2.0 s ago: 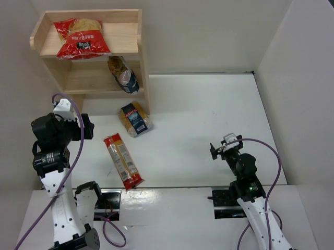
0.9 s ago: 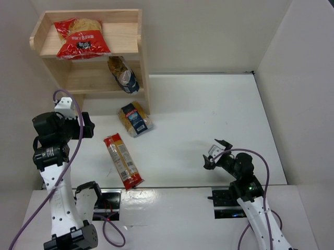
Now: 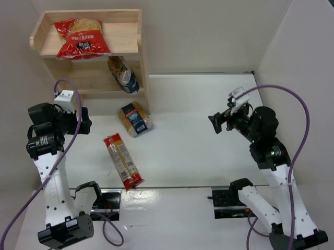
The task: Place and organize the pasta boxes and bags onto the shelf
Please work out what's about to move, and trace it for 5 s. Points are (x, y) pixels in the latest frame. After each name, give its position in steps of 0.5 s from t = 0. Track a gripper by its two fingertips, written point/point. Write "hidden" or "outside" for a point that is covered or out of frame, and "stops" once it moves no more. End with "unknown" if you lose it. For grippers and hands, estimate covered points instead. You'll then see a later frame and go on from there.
robot's left gripper: (70, 120)/(91, 122) (75, 117)/(94, 124) (83, 127)/(98, 136) (91, 141)/(99, 155) (104, 139)/(106, 156) (112, 143)/(110, 159) (118, 140)/(113, 156) (117, 149)/(116, 151) (121, 129)/(122, 145) (119, 131)/(132, 139) (114, 137)/(130, 140)
robot's right gripper: (209, 115)/(227, 104) (201, 133)/(213, 122) (201, 132)/(213, 121) (204, 132)/(217, 118) (202, 127)/(216, 115) (200, 125)/(214, 113) (200, 124)/(213, 113) (200, 123)/(213, 112) (200, 122)/(214, 111) (199, 123)/(213, 112) (198, 124)/(212, 113)

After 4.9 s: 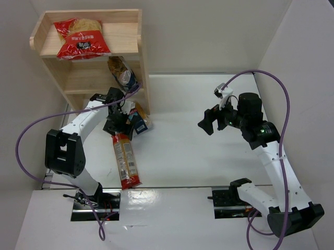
red spaghetti packet: (126, 160) (126, 160) (126, 160) (126, 160) (126, 160) (126, 160) (126, 160) (124, 162) (121, 163) (118, 163) (116, 162)
robot's left gripper: (115, 136)/(131, 139) (114, 143)/(130, 144) (114, 140)/(130, 141) (107, 125)/(124, 127) (84, 116)/(104, 120) (64, 123)/(87, 122) (57, 127)/(79, 122) stops
robot's right gripper: (198, 123)/(212, 113) (199, 124)/(213, 114) (199, 127)/(213, 117) (190, 130)/(202, 120) (146, 126)/(156, 113) (145, 149)/(151, 133) (125, 155)/(135, 143) (118, 156)/(132, 148) (111, 160)/(126, 152) (109, 161)/(122, 150) (109, 160)/(118, 150)

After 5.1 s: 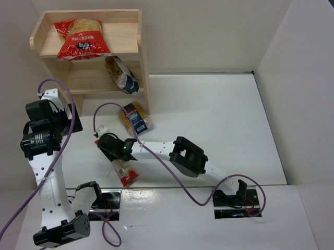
red spaghetti packet: (116, 161) (125, 164) (140, 158) (142, 151) (140, 144) (136, 152) (135, 155) (136, 152) (133, 152) (136, 152) (139, 140)
robot's left gripper: (55, 128)/(78, 122) (57, 128)/(80, 123) (58, 128)/(81, 124) (59, 127)/(82, 123) (60, 127)/(82, 123) (60, 127)/(82, 123) (60, 127)/(83, 123) (63, 126)/(85, 123) (63, 126)/(86, 123) (64, 124)/(87, 123) (74, 120)/(94, 124)
robot's right gripper: (111, 158)/(116, 153) (114, 159)/(118, 155) (133, 153)/(137, 148) (137, 137)/(142, 132) (130, 140)/(134, 135) (124, 151)/(127, 145) (132, 161)/(139, 146) (149, 165)/(155, 150) (144, 165)/(149, 150) (146, 158)/(147, 152) (147, 139)/(149, 133)

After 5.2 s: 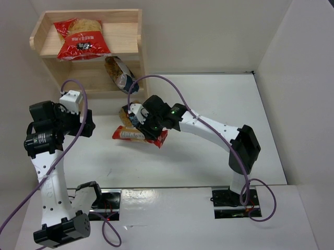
red spaghetti packet: (140, 135) (132, 128) (117, 116) (113, 109) (106, 100) (107, 100) (109, 96) (112, 90) (109, 86) (105, 81) (105, 81)
robot's left gripper: (74, 121)/(94, 125) (68, 124)/(90, 127) (60, 129)/(83, 128) (55, 132)/(78, 130) (51, 135)/(75, 131) (50, 135)/(75, 132) (52, 134)/(77, 131) (55, 132)/(79, 129) (57, 130)/(80, 128) stops
robot's right gripper: (146, 138)/(149, 133) (140, 125)/(143, 120) (123, 121)/(127, 114) (121, 112)/(126, 108) (110, 107)/(116, 104) (111, 108)/(118, 104) (110, 105)/(117, 102) (115, 96)/(122, 93) (109, 93)/(115, 90) (107, 90)/(113, 88) (103, 89)/(113, 85)

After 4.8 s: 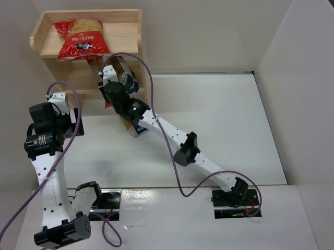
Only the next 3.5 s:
robot's left gripper: (58, 129)/(80, 126) (57, 129)/(80, 126) (57, 129)/(80, 127) (56, 127)/(80, 125) (59, 127)/(82, 126) (63, 129)/(86, 128) stops
robot's right gripper: (106, 89)/(112, 86) (102, 83)/(114, 78) (101, 91)/(115, 84) (90, 95)/(106, 82) (110, 120)/(118, 102) (151, 122)/(159, 103) (206, 142)/(215, 125) (224, 135)/(242, 125)

